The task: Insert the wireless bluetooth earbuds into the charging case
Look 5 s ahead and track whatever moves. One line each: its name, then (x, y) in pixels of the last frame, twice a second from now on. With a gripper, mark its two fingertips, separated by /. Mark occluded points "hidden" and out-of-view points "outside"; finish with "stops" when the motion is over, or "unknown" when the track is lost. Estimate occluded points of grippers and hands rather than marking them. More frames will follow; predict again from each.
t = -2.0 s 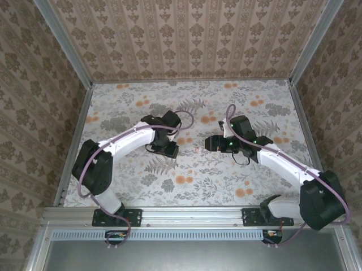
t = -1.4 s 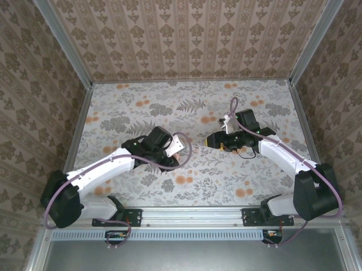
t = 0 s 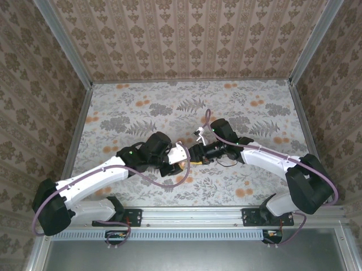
round pink charging case: (182, 164) (184, 162) (185, 160) (191, 158) (198, 158) (198, 162) (197, 163) (196, 163) (194, 163) (192, 163) hidden
robot's left gripper: (179, 159)/(181, 167) (180, 160)/(182, 168) (179, 156)/(183, 169) (174, 144)/(182, 161) (183, 152)/(186, 166) (190, 156)/(191, 170) (194, 160)/(194, 171) (196, 162)/(195, 169) (193, 161)/(193, 165) (187, 161)/(187, 164) (188, 161)/(188, 164)
robot's right gripper: (183, 160)/(187, 162) (181, 162)/(185, 163) (182, 162)/(184, 162) (195, 154)/(196, 152) (202, 163)/(202, 159) (201, 166)/(200, 161) (201, 166)/(200, 162) (200, 167)/(199, 162) (203, 166)/(201, 154) (202, 165)/(201, 152) (192, 168)/(191, 158)

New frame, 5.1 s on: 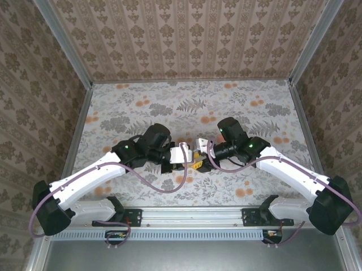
robot's left gripper: (188, 161)/(188, 164) (186, 153)/(188, 166) (195, 150)/(195, 164) (196, 155)/(196, 162) (193, 153)/(194, 157) (191, 158)/(191, 161) (191, 158)/(191, 161) (192, 154)/(192, 164) (193, 156)/(193, 163) stops
robot's right gripper: (191, 167)/(190, 158) (196, 160)/(195, 157) (199, 158)/(199, 154) (199, 158)/(199, 154) (203, 163)/(202, 150) (199, 164)/(198, 153) (196, 161)/(195, 155) (195, 159)/(195, 155) (197, 160)/(196, 156) (197, 161)/(196, 153) (199, 149)/(199, 140)

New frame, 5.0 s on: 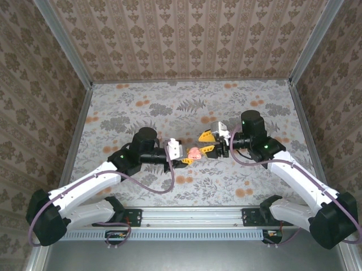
round pink charging case: (194, 154) (185, 143) (164, 130) (162, 140) (166, 141) (166, 142) (167, 143) (174, 147) (186, 142) (187, 139) (188, 136)
robot's left gripper: (192, 157)/(193, 160) (186, 149)/(187, 152) (161, 132)/(163, 134) (162, 145)/(164, 147) (165, 145)/(167, 147) (165, 146)/(167, 148) (166, 147)/(168, 149) (173, 151)/(174, 153) (184, 146)/(185, 149) (186, 142)/(188, 144) (187, 140)/(189, 142)
robot's right gripper: (199, 149)/(199, 140) (199, 141)/(200, 132) (195, 128)/(202, 126) (198, 141)/(206, 141) (193, 146)/(201, 146) (194, 149)/(200, 149) (196, 149)/(198, 149) (198, 147)/(200, 147) (200, 140)/(201, 141) (201, 133)/(202, 133) (194, 131)/(196, 131)

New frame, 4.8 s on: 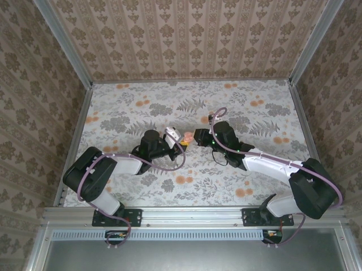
robot's right gripper: (195, 132)/(197, 132) (194, 132)/(195, 132) (192, 134)/(194, 134) (190, 133)/(193, 133) (189, 134)/(192, 134) (188, 134)/(192, 133) (186, 134)/(191, 133) (185, 133)/(193, 131) (185, 133)/(194, 131) (186, 131)/(195, 129) (196, 125)/(206, 121)

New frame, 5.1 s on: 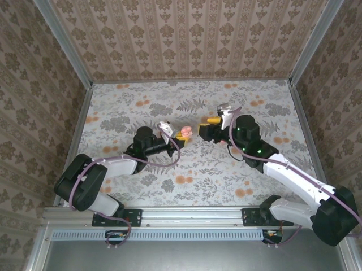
robot's right gripper: (198, 125)/(208, 120) (197, 136)/(204, 123) (193, 137)/(198, 125) (192, 136)/(197, 124) (191, 133)/(197, 123) (191, 133)/(196, 122) (191, 131)/(196, 120) (191, 131)/(196, 120) (193, 131)/(197, 120) (193, 129)/(196, 118) (192, 128)/(195, 118)

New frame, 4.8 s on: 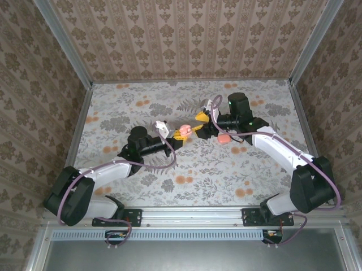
round pink charging case: (186, 130) (185, 130) (182, 129) (167, 128) (142, 127) (125, 128) (125, 128) (125, 128) (126, 128) (127, 129) (129, 129)
small pink earbud: (188, 131) (188, 131) (186, 130) (171, 128) (159, 137) (159, 138) hidden hidden hidden hidden hidden
robot's left gripper: (185, 135)/(186, 137) (185, 135)/(186, 137) (182, 133)/(183, 136) (168, 132)/(170, 134) (142, 132)/(145, 133) (128, 132)/(131, 132) (128, 132)/(130, 132) (128, 132)/(131, 132) stops
robot's right gripper: (192, 129)/(196, 119) (191, 128)/(194, 118) (191, 127)/(195, 118) (181, 120)/(190, 115) (171, 117)/(180, 118) (158, 130)/(167, 129) (156, 135)/(165, 134) (157, 136)/(162, 136) (159, 138)/(163, 138) (169, 147)/(173, 146) (182, 159)/(185, 157)

